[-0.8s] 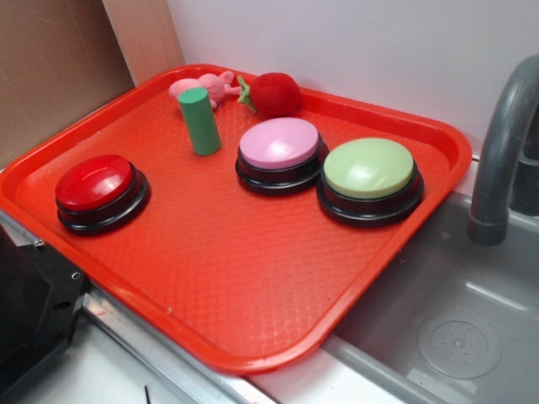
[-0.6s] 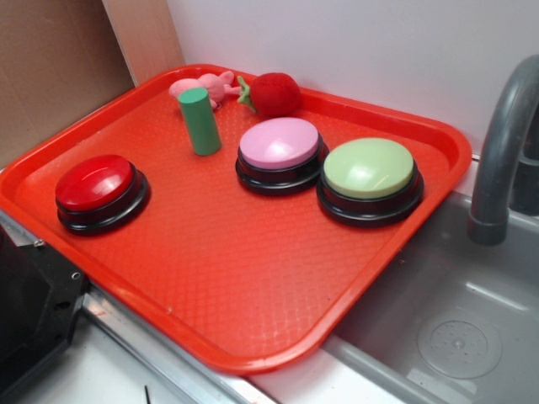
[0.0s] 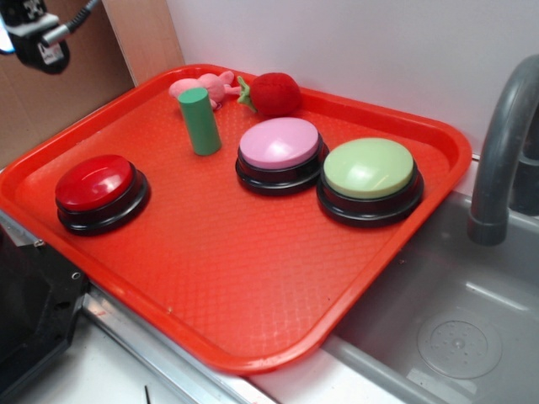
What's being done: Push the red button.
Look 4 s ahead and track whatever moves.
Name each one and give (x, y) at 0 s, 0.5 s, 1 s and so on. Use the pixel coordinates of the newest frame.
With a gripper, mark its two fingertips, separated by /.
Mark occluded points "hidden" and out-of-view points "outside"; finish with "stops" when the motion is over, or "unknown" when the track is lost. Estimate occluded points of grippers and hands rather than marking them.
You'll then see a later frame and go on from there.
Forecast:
robot's right gripper: (12, 49)/(53, 63) (56, 126)/(86, 149) (72, 156)/(101, 182) (95, 158)/(122, 188) (72, 144)/(101, 172) (59, 122)/(90, 148) (55, 108)/(87, 132) (54, 91)/(87, 114) (53, 82)/(87, 104)

